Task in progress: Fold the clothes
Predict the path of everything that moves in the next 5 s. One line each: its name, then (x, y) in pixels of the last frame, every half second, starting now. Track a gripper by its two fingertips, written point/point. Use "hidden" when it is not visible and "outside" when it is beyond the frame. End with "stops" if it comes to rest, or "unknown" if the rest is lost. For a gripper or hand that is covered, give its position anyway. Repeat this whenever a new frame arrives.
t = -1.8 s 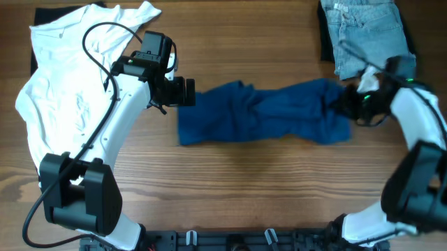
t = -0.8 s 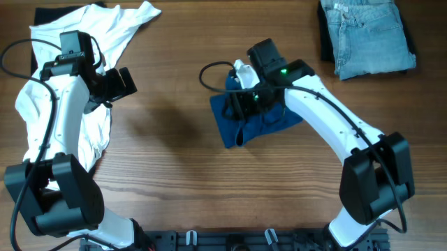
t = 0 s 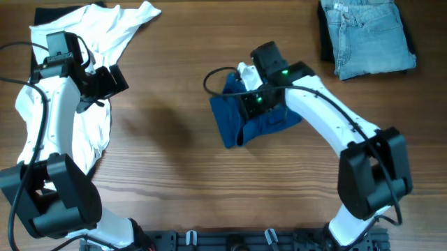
dark blue garment: (254, 111) (254, 109) (254, 107) (254, 107) (251, 100) (250, 92) (249, 84) (250, 80) (251, 76) (264, 58) (338, 35)
robot's left gripper: (95, 99)/(125, 84) (95, 98)/(125, 83) (95, 100)/(125, 84) (95, 100)/(125, 85) (95, 100)/(125, 85) (95, 100)/(125, 85) (84, 102)/(113, 85) (74, 105)/(102, 86) stops
robot's right gripper: (241, 112)/(241, 112) (218, 133)/(221, 131) (257, 91)/(289, 94) (270, 127)/(299, 137) (274, 106)/(296, 112) (277, 82)/(301, 87) (244, 104)/(269, 90) (239, 130)/(258, 105) (232, 117)/(247, 97) (254, 72)/(255, 72) outside

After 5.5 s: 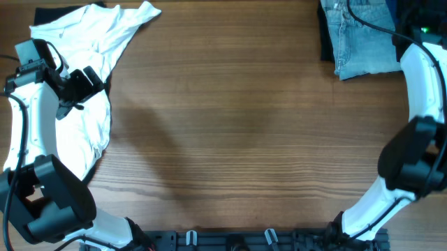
dark blue garment: (412, 11) (407, 14) (377, 25) (370, 27) (365, 28) stops
robot's right gripper: outside (403, 3)/(405, 3) (313, 33)/(345, 25) outside (347, 20)/(376, 24) outside (390, 10)/(412, 45) (382, 36)/(416, 54) (339, 119)/(369, 127) (336, 124)/(365, 131) (336, 124)/(365, 131)

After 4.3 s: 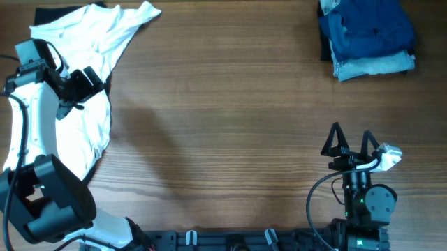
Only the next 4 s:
robot's left gripper: (74, 105)/(102, 85) (74, 105)/(102, 85) (61, 84)/(93, 64) (96, 81)/(134, 77) (109, 122)/(146, 123) (111, 127)/(148, 129) (117, 133)/(152, 133) stops

